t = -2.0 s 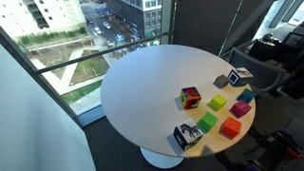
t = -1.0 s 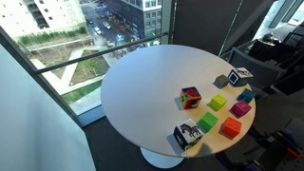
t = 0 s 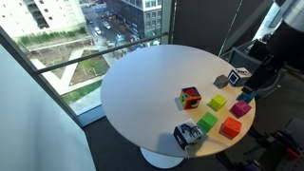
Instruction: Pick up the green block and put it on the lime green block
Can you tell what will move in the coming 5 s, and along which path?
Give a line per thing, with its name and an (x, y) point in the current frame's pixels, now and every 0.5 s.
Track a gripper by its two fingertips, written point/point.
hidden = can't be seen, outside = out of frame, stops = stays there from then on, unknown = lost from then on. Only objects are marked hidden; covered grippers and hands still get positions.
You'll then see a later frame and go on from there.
gripper: (263, 75)/(247, 91) (254, 83)/(242, 100) (252, 86)/(242, 103) (252, 88)/(242, 105) (245, 94)/(235, 110) (235, 101)/(225, 116) (228, 105)/(218, 118) (225, 107)/(215, 120) (223, 107)/(213, 120) (219, 110)/(209, 122) (214, 112)/(204, 124)

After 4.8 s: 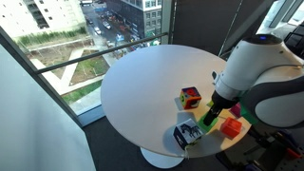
green block: (208, 122) (208, 122) (210, 116) (213, 111) (216, 104) (221, 95) (223, 95) (221, 95) stops
gripper: (216, 111)/(206, 123) (211, 113)/(202, 125) (209, 115)/(203, 122) (212, 109)/(206, 116) (217, 99)/(210, 105) (222, 91)/(215, 96) (225, 89)/(218, 94) (223, 90)/(216, 95) (223, 88)/(214, 96) (225, 86)/(215, 95) (235, 81)/(223, 90)

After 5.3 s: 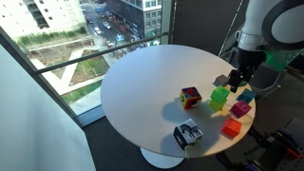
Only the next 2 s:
gripper: (246, 81)/(233, 91) (266, 79)/(253, 90) (280, 71)/(265, 82) (281, 62)/(266, 71) (276, 57)/(262, 66)

